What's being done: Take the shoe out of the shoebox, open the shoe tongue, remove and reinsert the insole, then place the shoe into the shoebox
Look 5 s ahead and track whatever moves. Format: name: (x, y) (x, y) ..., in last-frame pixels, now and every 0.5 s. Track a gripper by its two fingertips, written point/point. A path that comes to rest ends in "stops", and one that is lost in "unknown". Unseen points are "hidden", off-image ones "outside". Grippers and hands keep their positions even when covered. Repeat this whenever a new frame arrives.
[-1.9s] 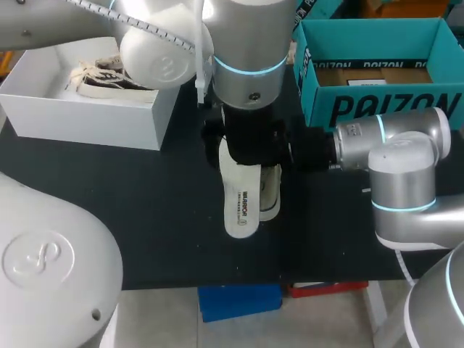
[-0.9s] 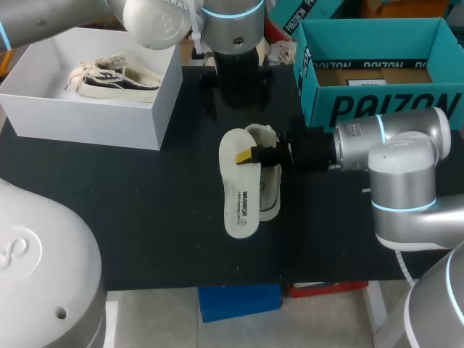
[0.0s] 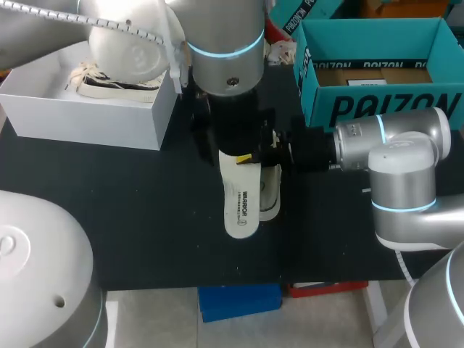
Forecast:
robot's left gripper: (260, 152)/(216, 160) (259, 183)/(212, 192) (243, 179)/(199, 191) (238, 184)/(198, 200) (223, 186)/(191, 205) (210, 184)/(193, 207) (189, 190)/(192, 215) (193, 193)/(196, 215) (199, 191)/(203, 214) (221, 183)/(223, 201) (239, 176)/(240, 191)

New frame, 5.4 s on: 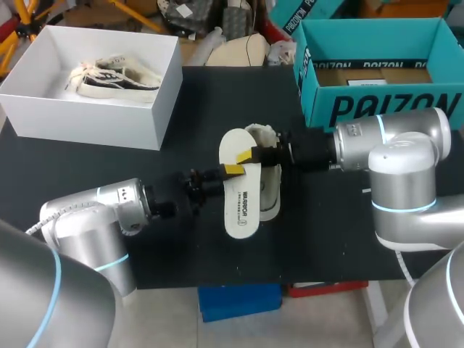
white Warrior insole: (240, 183) (236, 191) (233, 199) (228, 208) (220, 225) (211, 238) (212, 238) (230, 225) (248, 213) (259, 197) (264, 186)
robot's left gripper: (243, 171)/(244, 182) (246, 170)/(247, 175) (243, 175)/(243, 177) (232, 199)/(232, 201) (225, 209)/(225, 210) (215, 227)/(214, 229) (218, 235)/(217, 237) (239, 225)/(237, 227) (255, 212)/(253, 213) (265, 197)/(263, 198) (270, 187)/(268, 188)
robot's right gripper: (236, 161)/(236, 162) (236, 161)/(236, 162) (240, 152)/(245, 163) (263, 164)/(280, 188) (270, 171)/(292, 195) (272, 168)/(297, 186) (294, 170)/(319, 189) (301, 170)/(325, 189) stops

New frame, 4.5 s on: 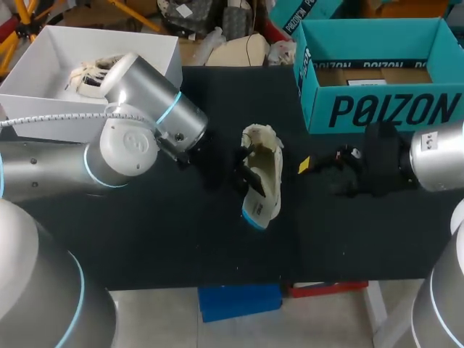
white Warrior insole: (259, 197) (264, 186) (261, 190) (261, 189) (262, 185) (262, 180) (261, 175) stops
robot's left gripper: (265, 197)/(263, 198) (270, 187)/(268, 188) (277, 178)/(263, 190) (266, 189)/(253, 200) (254, 204)/(252, 205) (255, 195)/(253, 196) (254, 185)/(253, 186) (258, 178)/(257, 179) (258, 182)/(257, 183) (275, 165)/(256, 179) (268, 162)/(248, 174)

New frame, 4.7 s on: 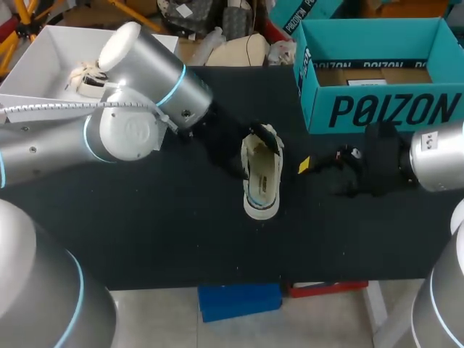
robot's left gripper: (278, 156)/(251, 178) (260, 170)/(249, 175) (254, 183)/(254, 183) (254, 191)/(254, 191) (267, 185)/(267, 185) (271, 145)/(271, 145) (245, 121)/(245, 121) (232, 118)/(232, 118) (229, 110)/(229, 110) (240, 104)/(240, 104) (263, 115)/(263, 115)

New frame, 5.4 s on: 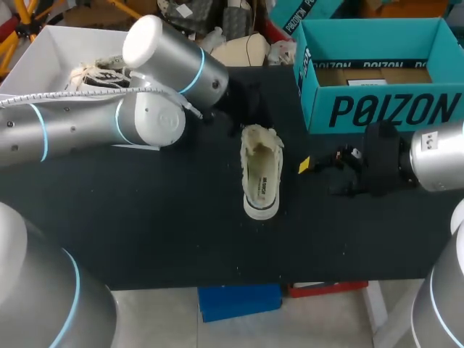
robot's left gripper: (273, 125)/(273, 125) (271, 141)/(271, 141) (269, 141)/(269, 141) (251, 144)/(251, 144) (258, 155)/(258, 155) (245, 152)/(244, 154) (197, 153)/(196, 175) (159, 142)/(154, 175) (153, 142)/(148, 176) stops
robot's right gripper: (301, 170)/(325, 189) (301, 170)/(325, 189) (301, 170)/(325, 189) (301, 170)/(325, 189) (301, 170)/(325, 189) (301, 170)/(325, 189) (301, 170)/(325, 189) (301, 170)/(325, 189) (302, 170)/(328, 186) (289, 148)/(321, 158) (280, 140)/(318, 141)

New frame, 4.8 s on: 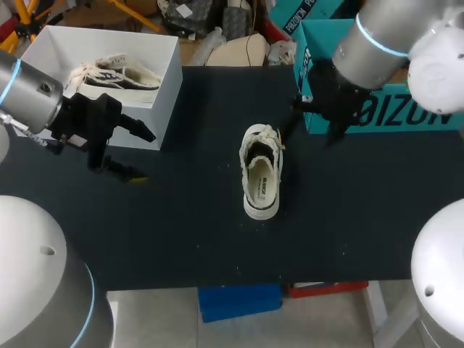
white Warrior insole: (262, 173) (262, 173) (262, 173) (262, 173) (262, 173) (262, 173) (262, 173) (262, 173) (272, 158) (294, 111) (314, 80)
black and cream canvas sneaker: (261, 171) (261, 171) (261, 171) (261, 171) (261, 171) (261, 171) (261, 171) (261, 171) (271, 156) (292, 110) (311, 79)
robot's right gripper: (282, 142)/(318, 146) (278, 141)/(317, 142) (272, 145)/(309, 147) (269, 152)/(294, 154) (268, 161)/(285, 162) (267, 167)/(281, 167) (267, 170)/(280, 170) (275, 174)/(276, 174) (283, 162)/(284, 162) (313, 106)/(314, 106) (322, 58)/(322, 58)

